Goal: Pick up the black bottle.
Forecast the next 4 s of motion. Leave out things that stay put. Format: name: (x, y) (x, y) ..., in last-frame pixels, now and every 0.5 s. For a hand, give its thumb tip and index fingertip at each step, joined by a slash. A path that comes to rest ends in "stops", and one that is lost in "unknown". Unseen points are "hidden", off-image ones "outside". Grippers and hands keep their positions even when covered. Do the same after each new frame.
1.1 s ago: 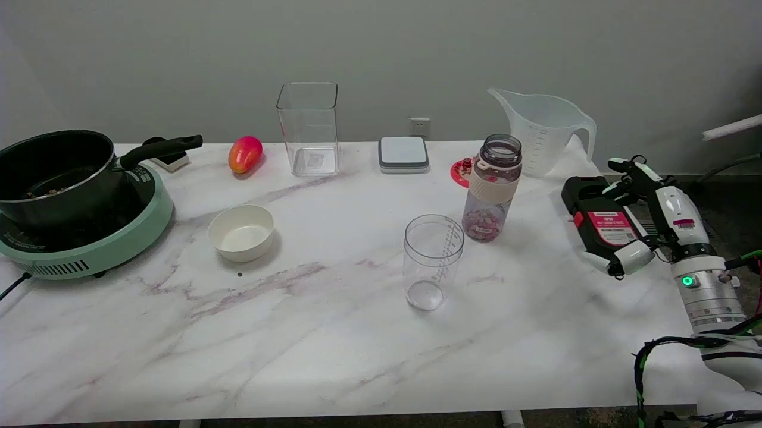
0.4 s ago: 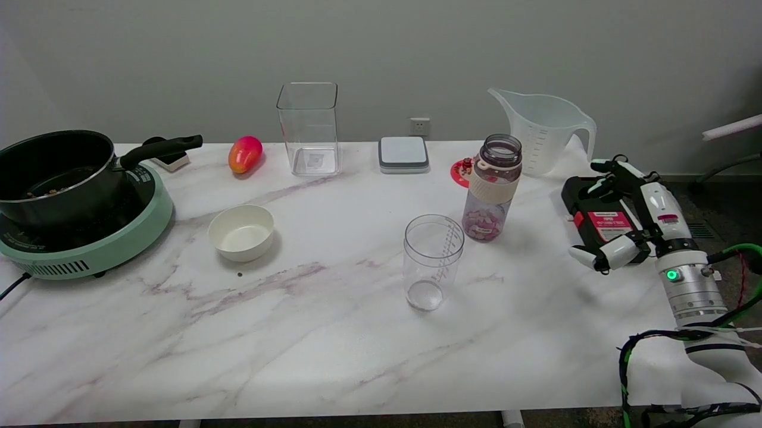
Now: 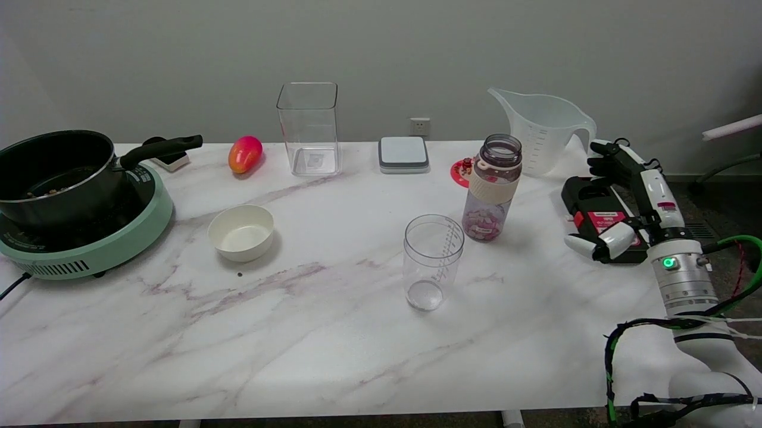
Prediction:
five-fingered robot hand: (567, 239)/(591, 145) (551, 222)/(569, 151) (537, 212)/(548, 146) (519, 207)/(527, 143) (500, 203)/(506, 144) (486, 202)/(492, 149) (477, 198)/(483, 154) (467, 190)/(473, 160) (462, 185)/(468, 163)

